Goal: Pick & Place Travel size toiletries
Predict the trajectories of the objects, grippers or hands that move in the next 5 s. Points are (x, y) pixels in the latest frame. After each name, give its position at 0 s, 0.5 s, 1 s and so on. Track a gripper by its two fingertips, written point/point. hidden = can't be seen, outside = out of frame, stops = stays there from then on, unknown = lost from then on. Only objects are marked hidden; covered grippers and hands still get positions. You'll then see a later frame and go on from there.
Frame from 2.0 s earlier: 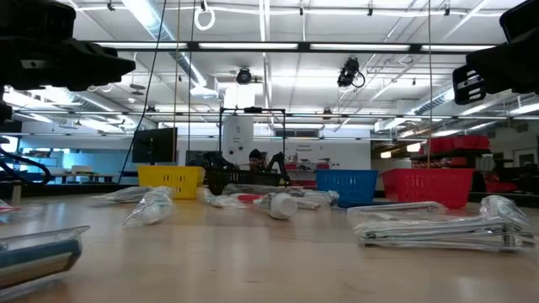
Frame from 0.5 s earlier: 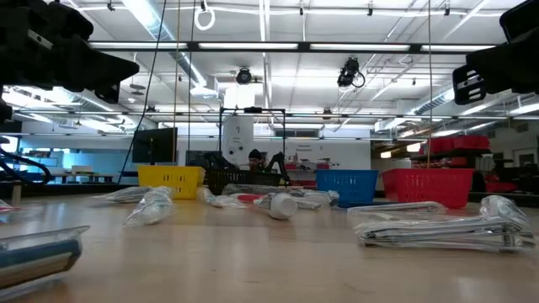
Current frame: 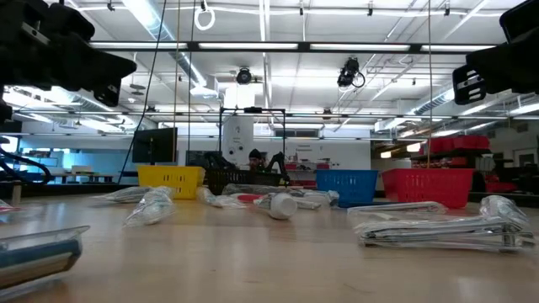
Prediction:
robot's left gripper: (134, 68)/(133, 67) (132, 74)/(128, 70) (145, 74)/(136, 66) (146, 79)/(135, 70) (165, 27)/(149, 14) (136, 10)/outside (3, 159)/outside outside outside outside outside
robot's right gripper: (472, 59)/(472, 59) (471, 59)/(471, 59) (470, 23)/(469, 23) (431, 29)/(431, 29) (422, 55)/(419, 60) (411, 71)/(408, 77) (409, 94)/(406, 100) (408, 112)/(406, 117) (408, 110)/(406, 115) stops

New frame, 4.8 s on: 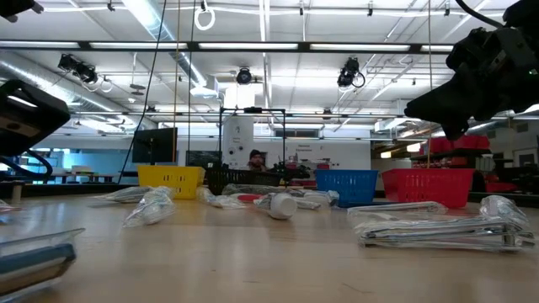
blue razor in clear packaging: (26, 265) (26, 265) (29, 266) (86, 225) (144, 184) (192, 151) (196, 130) (183, 137) (178, 150) (176, 175) hidden
robot's left gripper: outside outside outside outside (126, 154)/(114, 155) (176, 128)/(175, 129) (182, 119)/(183, 120) (170, 117)/(172, 118) (175, 146)/(180, 147) (172, 162)/(180, 165) (188, 142)/(195, 143)

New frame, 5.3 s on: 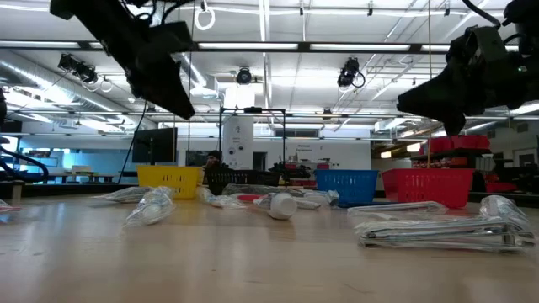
wrapped blue and white toothbrush: (152, 206) (152, 206) (152, 206) (152, 206) (152, 206) (158, 206) (160, 206) (172, 194) (200, 163) (229, 132) (242, 136)
robot's left gripper: (188, 116)/(192, 113) (165, 125)/(166, 121) (141, 161)/(144, 162) (148, 161)/(152, 162) (153, 179)/(130, 190) (172, 176)/(146, 196) (185, 176)/(150, 199) (177, 198)/(158, 206) (177, 186)/(175, 187) (226, 116)/(226, 116) (234, 129)/(234, 129)
robot's right gripper: (398, 98)/(396, 106) (367, 77)/(366, 87) (341, 102)/(342, 110) (308, 101)/(310, 111) (288, 124)/(291, 133) (288, 123)/(291, 132) (288, 123)/(291, 132) (288, 124)/(291, 132) (288, 124)/(291, 132) (290, 130)/(293, 138) (293, 137)/(296, 144)

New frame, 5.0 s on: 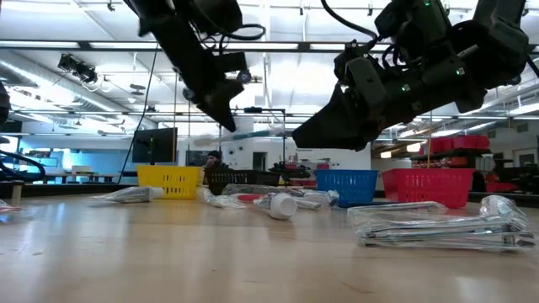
wrapped blue and white toothbrush: (242, 136) (257, 142) (249, 158) (251, 172) stops
wrapped teal and white toothbrush: (221, 199) (221, 199) (221, 199) (221, 199) (221, 199) (221, 199) (221, 199) (222, 199) (226, 195) (237, 173) (250, 145)
robot's left gripper: (234, 129)/(234, 129) (256, 137)/(256, 137) (247, 153)/(247, 153) (243, 153)/(249, 153) (235, 156)/(232, 158) (212, 185)/(195, 194) (217, 187)/(197, 197) (215, 191)/(198, 196) (208, 204)/(197, 206) (214, 170)/(212, 169) (245, 142)/(245, 142)
robot's right gripper: (293, 137)/(296, 144) (294, 140)/(297, 146) (294, 141)/(297, 147) (293, 141)/(297, 148) (294, 145)/(298, 152) stops

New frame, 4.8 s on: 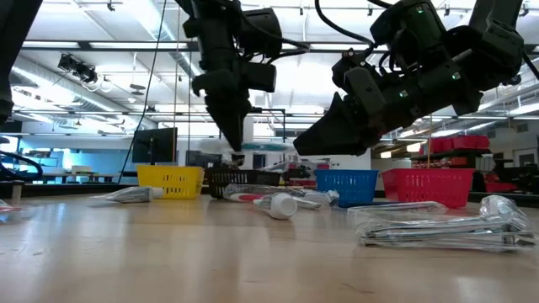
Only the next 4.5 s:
wrapped teal and white toothbrush: (248, 147) (255, 141) (262, 135) (255, 158) (259, 167) (263, 170) stops
robot's left gripper: (238, 149)/(237, 149) (258, 135)/(258, 135) (256, 139)/(258, 139) (250, 164)/(252, 164) (247, 166)/(252, 165) (235, 122)/(240, 120) (192, 71)/(195, 66) (178, 120)/(181, 114) stops
robot's right gripper: (294, 146)/(298, 152) (296, 149)/(299, 155) (294, 152)/(298, 157) (294, 153)/(298, 157) (294, 154)/(297, 158) (331, 141)/(333, 146) (351, 141)/(352, 148) (318, 106)/(318, 122) (425, 74)/(426, 101) outside

